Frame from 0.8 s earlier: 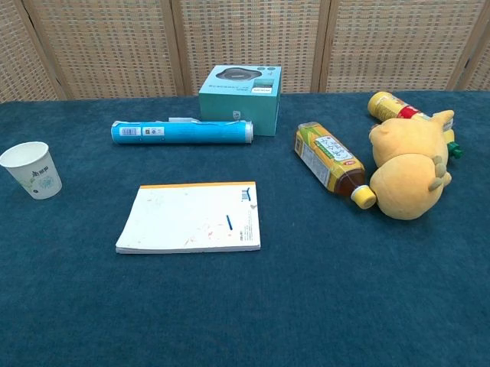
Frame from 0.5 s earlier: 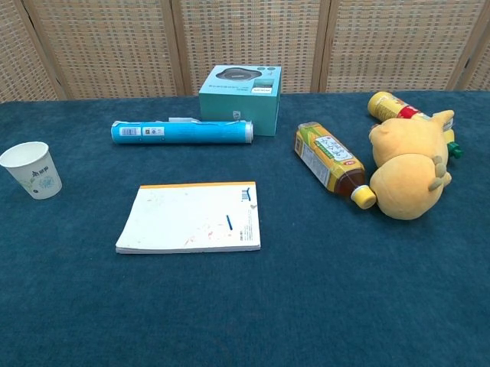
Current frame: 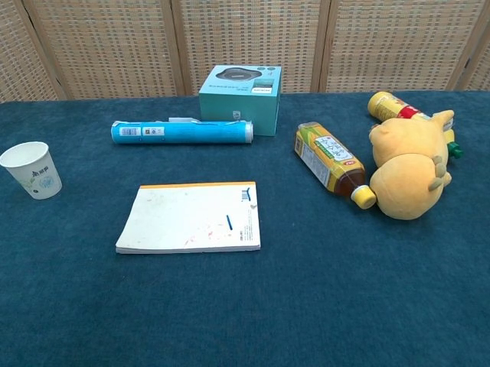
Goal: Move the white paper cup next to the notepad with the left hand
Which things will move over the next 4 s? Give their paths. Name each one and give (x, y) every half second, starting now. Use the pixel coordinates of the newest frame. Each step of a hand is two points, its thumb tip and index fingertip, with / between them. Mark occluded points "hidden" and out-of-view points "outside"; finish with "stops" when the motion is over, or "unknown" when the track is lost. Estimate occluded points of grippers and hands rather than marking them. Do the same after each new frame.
white paper cup: (32, 169) (32, 169) (32, 169) (27, 166) (58, 176) (93, 191) (103, 193) stops
left robot hand: outside (25, 187)/(64, 119) (31, 183)/(59, 143) (29, 176)/(46, 148) (58, 188)/(78, 160) (94, 203)/(115, 174) (108, 212)/(149, 155) outside outside

